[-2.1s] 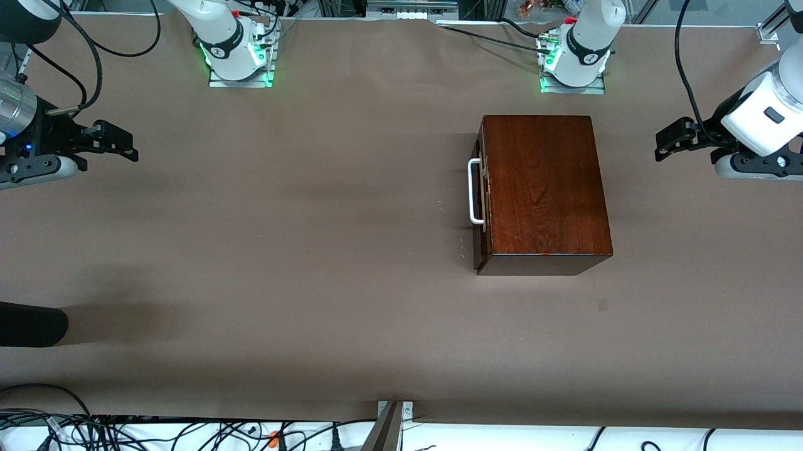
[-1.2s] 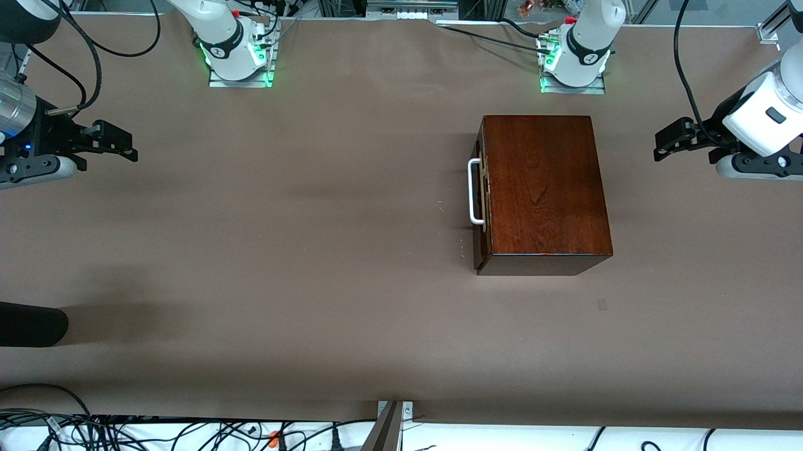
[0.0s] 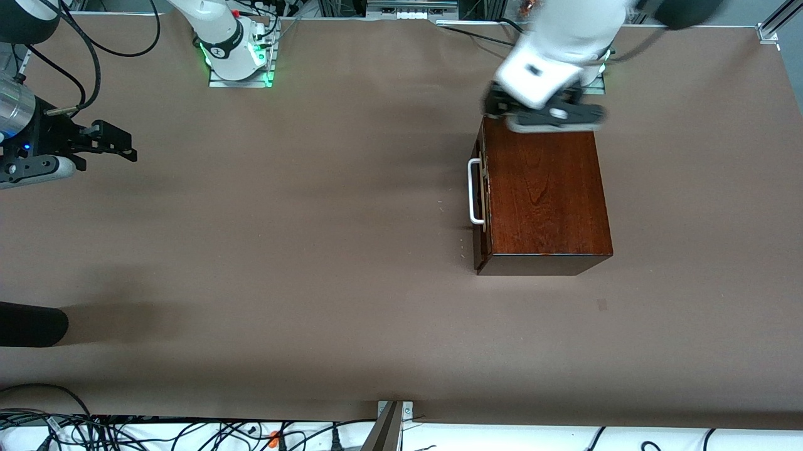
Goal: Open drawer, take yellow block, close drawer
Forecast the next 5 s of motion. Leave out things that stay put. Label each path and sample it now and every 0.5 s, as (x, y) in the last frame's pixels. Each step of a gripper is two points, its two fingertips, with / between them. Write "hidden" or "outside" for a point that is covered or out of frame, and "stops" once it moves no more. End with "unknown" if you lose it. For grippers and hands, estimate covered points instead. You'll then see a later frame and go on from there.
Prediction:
yellow block: hidden hidden hidden hidden hidden hidden hidden hidden (483, 165) (470, 165) (453, 165)
wooden drawer with white handle: (531, 193) (531, 193) (531, 193) (531, 193) (531, 193) (531, 193) (531, 193) (527, 193) (507, 193) (492, 193) (474, 193)
robot's left gripper: (496, 121)/(545, 120) (431, 130)/(473, 125) (430, 162)/(469, 159) (434, 174)/(470, 172) (441, 183)/(475, 181) (441, 189)/(475, 188) (439, 191)/(473, 189) (433, 193)/(467, 191) (409, 192)/(443, 190) (397, 193)/(431, 191) (381, 192)/(415, 190)

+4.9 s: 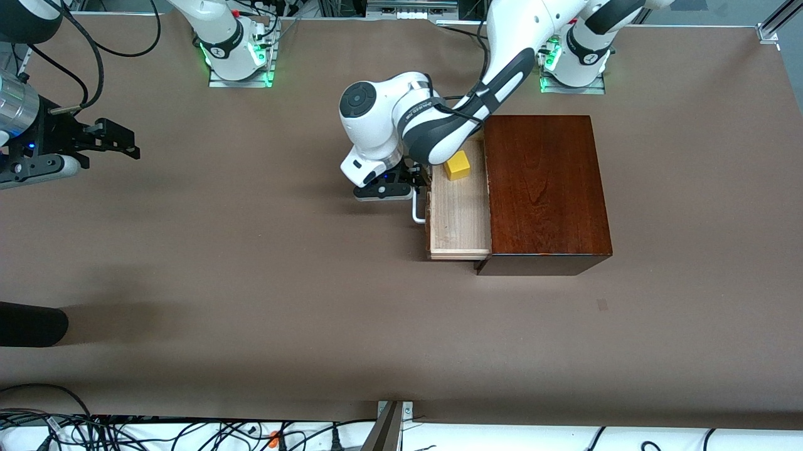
yellow block: (457, 165) (440, 165) (434, 167) stops
wooden drawer with white handle: (478, 193) (463, 193) stops
robot's left gripper: (382, 191)/(416, 190) (367, 190)/(401, 189) (356, 191)/(392, 190) (370, 180)/(410, 176) (467, 207)/(511, 198) (551, 208)/(598, 199) (645, 162)/(695, 163) (653, 152)/(703, 158) stops
robot's right gripper: (90, 163)/(136, 155) (90, 164)/(137, 156) (92, 165)/(138, 157) (112, 162)/(155, 153) (129, 166)/(171, 162) (210, 165)/(252, 174) (300, 144)/(331, 170) (400, 141)/(418, 173) (426, 143)/(441, 172) (426, 149)/(442, 176) (424, 160)/(436, 180)

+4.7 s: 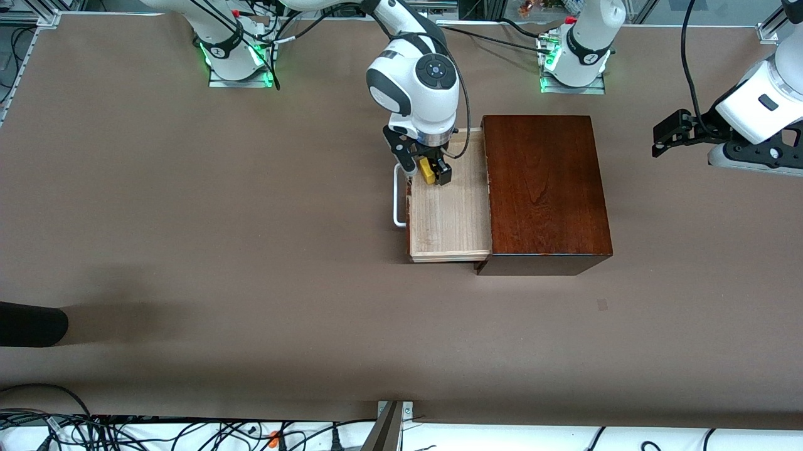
yellow block: (432, 169) (433, 168) (404, 179) (337, 204) (240, 241) (198, 253) (213, 250) stops
wooden drawer with white handle: (458, 194) (458, 194) (458, 194) (458, 194) (458, 194) (458, 194) (458, 194) (458, 194) (459, 194) (465, 194) (478, 194)
robot's left gripper: (656, 152)/(707, 159) (656, 152)/(708, 159) (655, 152)/(707, 159) (603, 152)/(652, 166) (492, 144)/(530, 171) (406, 130)/(416, 167) (397, 156)/(392, 191) (397, 166)/(389, 198) (402, 172)/(394, 204) (410, 170)/(406, 203) (424, 172)/(424, 206)
robot's right gripper: (422, 155)/(438, 181) (428, 164)/(438, 180) (418, 164)/(430, 181) (333, 199)/(349, 215) (229, 240)/(249, 249) (188, 256)/(208, 255) (206, 250)/(224, 249) (189, 254)/(222, 253) (156, 240)/(192, 239) (75, 204)/(124, 202) (49, 197)/(97, 198)

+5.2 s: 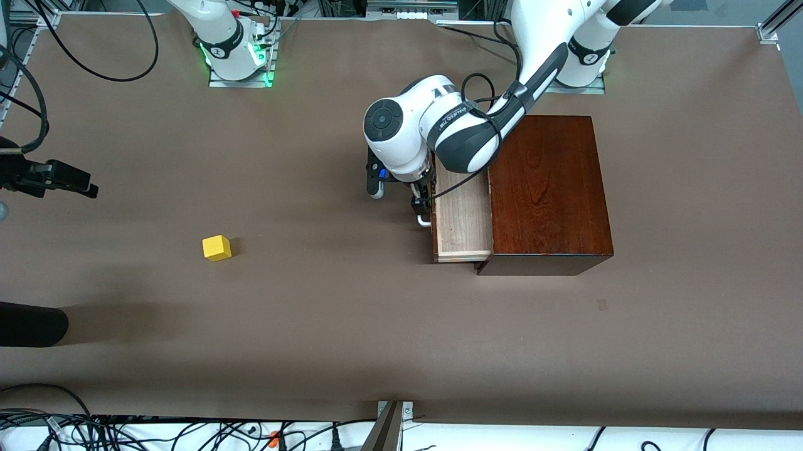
wooden drawer with white handle: (483, 194) (489, 194) (489, 194) (489, 194) (489, 194) (489, 194) (505, 194) (518, 194) (526, 194) stops
robot's left gripper: (427, 172)/(427, 206) (433, 172)/(434, 207) (433, 173)/(434, 207) (433, 173)/(434, 207) (433, 173)/(434, 207) (432, 172)/(432, 206) (448, 173)/(448, 208) (461, 174)/(463, 209) (469, 176)/(472, 210) (479, 182)/(484, 216) (465, 177)/(473, 211)
robot's right gripper: (46, 192)/(94, 193) (45, 184)/(94, 185) (52, 155)/(100, 156) stops

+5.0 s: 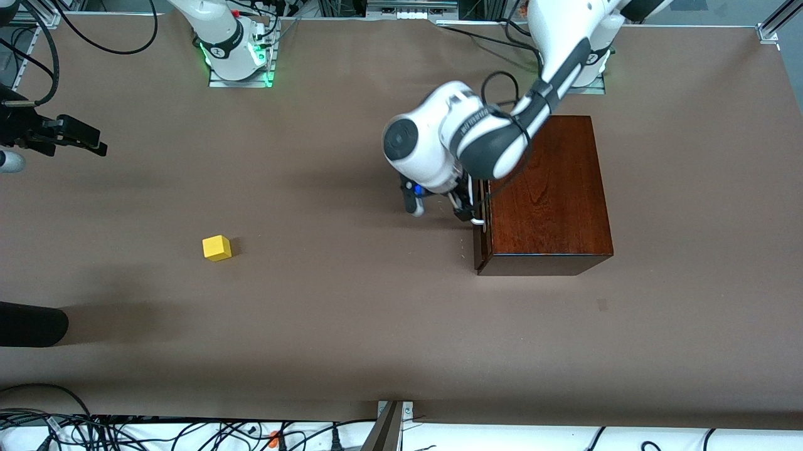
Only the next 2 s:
robot's left gripper: (463, 176)/(471, 210) (442, 159)/(464, 190) (505, 163)/(553, 178) (589, 163)/(642, 169) (648, 166)/(699, 168)

